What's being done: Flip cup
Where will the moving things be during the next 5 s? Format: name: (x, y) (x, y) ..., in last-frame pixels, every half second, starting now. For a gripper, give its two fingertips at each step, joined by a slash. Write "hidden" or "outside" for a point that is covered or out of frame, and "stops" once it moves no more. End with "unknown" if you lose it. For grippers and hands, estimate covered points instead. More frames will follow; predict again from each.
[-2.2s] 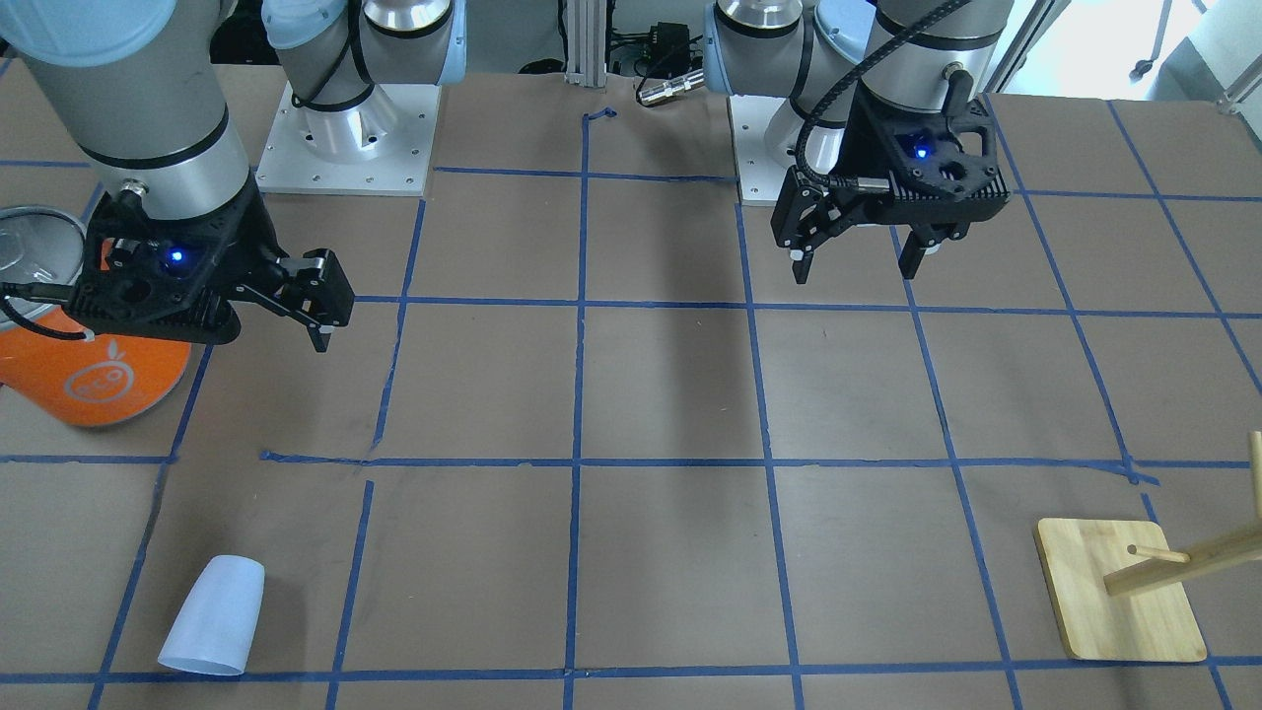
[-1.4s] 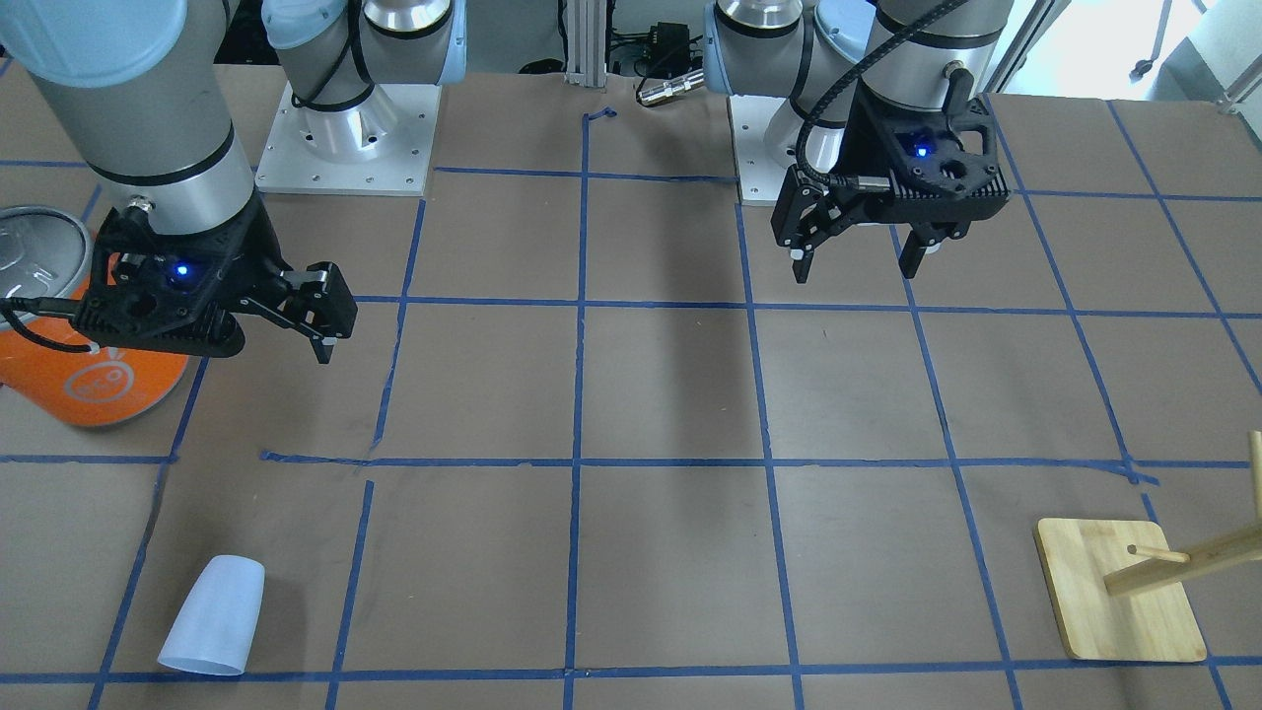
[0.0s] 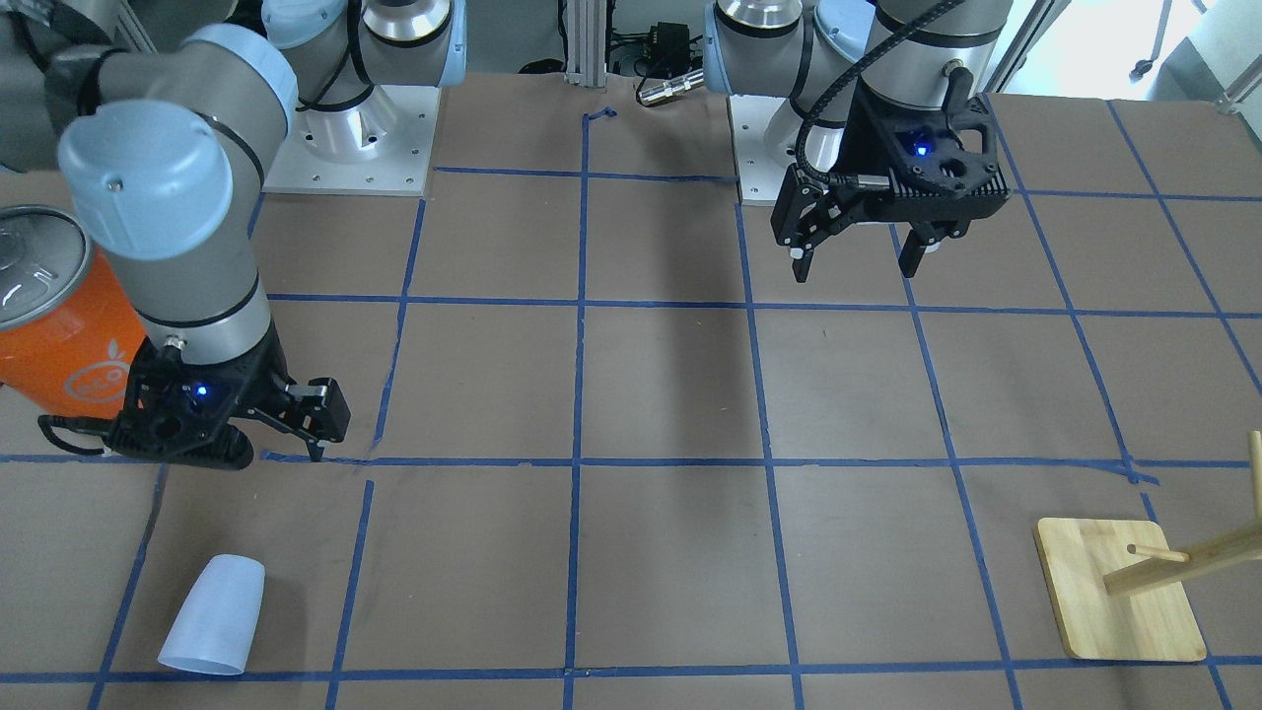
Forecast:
light blue cup: (213, 615) (213, 615) (213, 615) (213, 622) (213, 630) (213, 639) (341, 612) (520, 571) (663, 537) (666, 531) (668, 526)
robot's left gripper: (899, 274)/(802, 279) (899, 274)/(802, 279) (899, 274)/(802, 279) (899, 274)/(802, 279) (899, 274)/(802, 278) (899, 274)/(802, 278) (899, 274)/(802, 279) (897, 275)/(800, 279) (897, 277)/(801, 281) (913, 291)/(822, 296) (917, 354)/(844, 361)
robot's right gripper: (315, 443)/(214, 432) (327, 548)/(234, 537) (299, 584)/(214, 570) (266, 593)/(185, 578) (256, 616)/(181, 602) (264, 627)/(196, 618) (442, 588)/(368, 608) (602, 532)/(560, 579) (662, 512)/(657, 563) (662, 502)/(669, 551) (655, 490)/(663, 539)

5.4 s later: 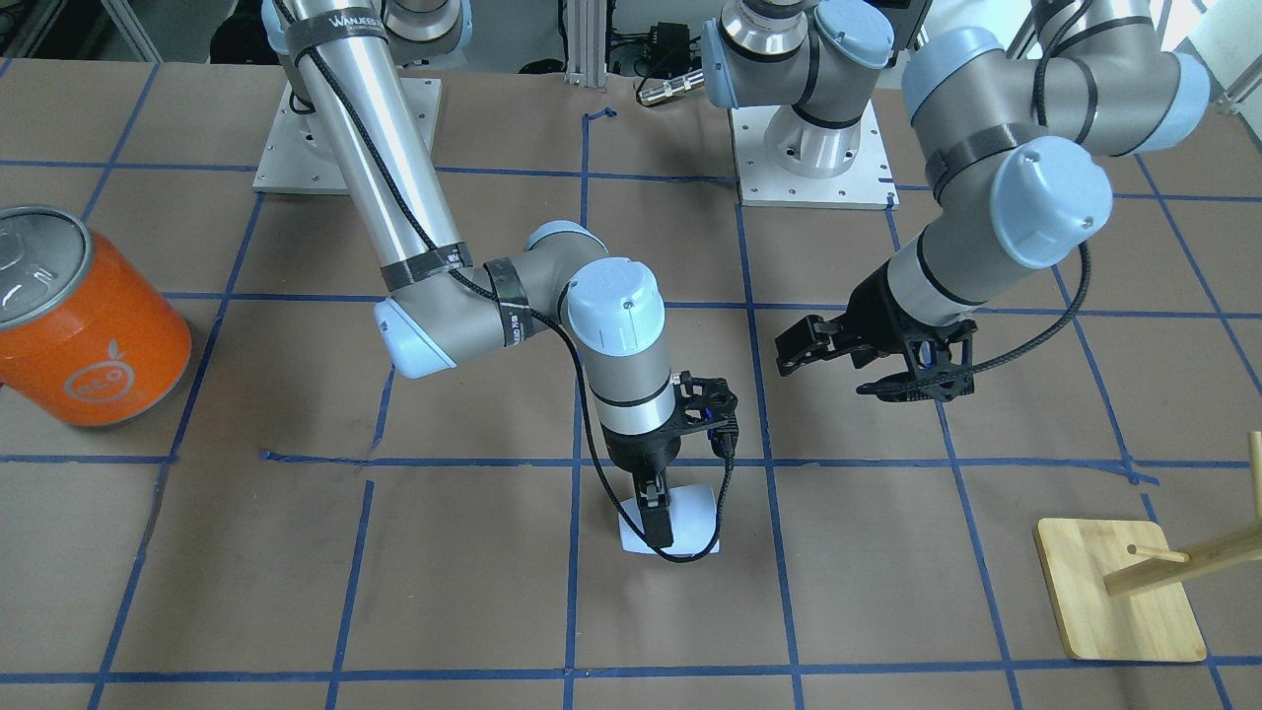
light blue cup: (670, 521) (669, 513) (667, 505) (666, 502) (665, 504) (695, 526) (731, 551) (847, 570) (885, 567) (895, 558) (900, 555)
robot's left gripper: (852, 362)/(784, 369) (831, 396)/(766, 402) (807, 467)/(748, 467) (746, 492)/(700, 486) (696, 478)/(662, 472) (660, 476)/(656, 476) (707, 514)/(704, 514) (845, 546)/(841, 546) (889, 520)/(884, 520) (887, 516)/(882, 515) (901, 517)/(867, 516)
robot's right gripper: (656, 479)/(664, 542) (634, 475)/(624, 542) (494, 496)/(425, 560) (369, 483)/(264, 511) (347, 403)/(241, 405) (334, 378)/(235, 359) (340, 322)/(240, 310) stops

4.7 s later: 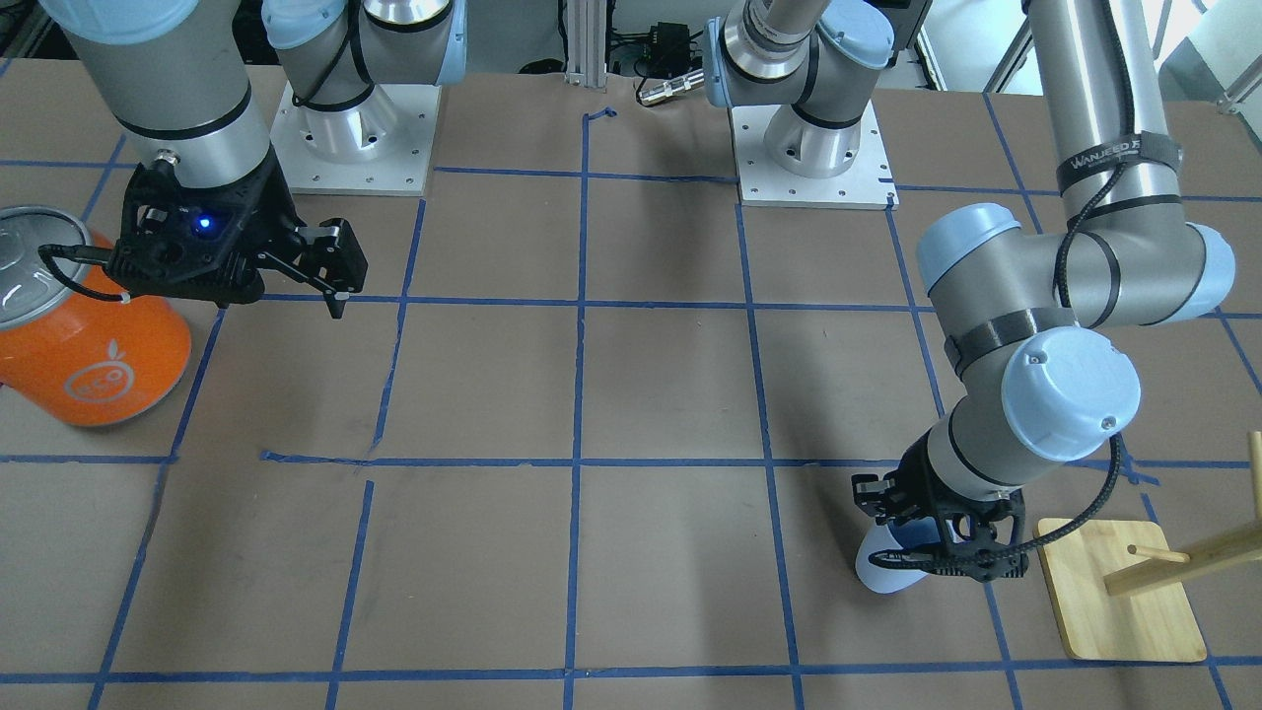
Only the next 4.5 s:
robot's left gripper: (889, 517)/(879, 516) (917, 507)/(852, 505) (929, 382)/(831, 376) (885, 256)/(788, 246) (871, 248)/(777, 240) (896, 251)/(799, 246) stops

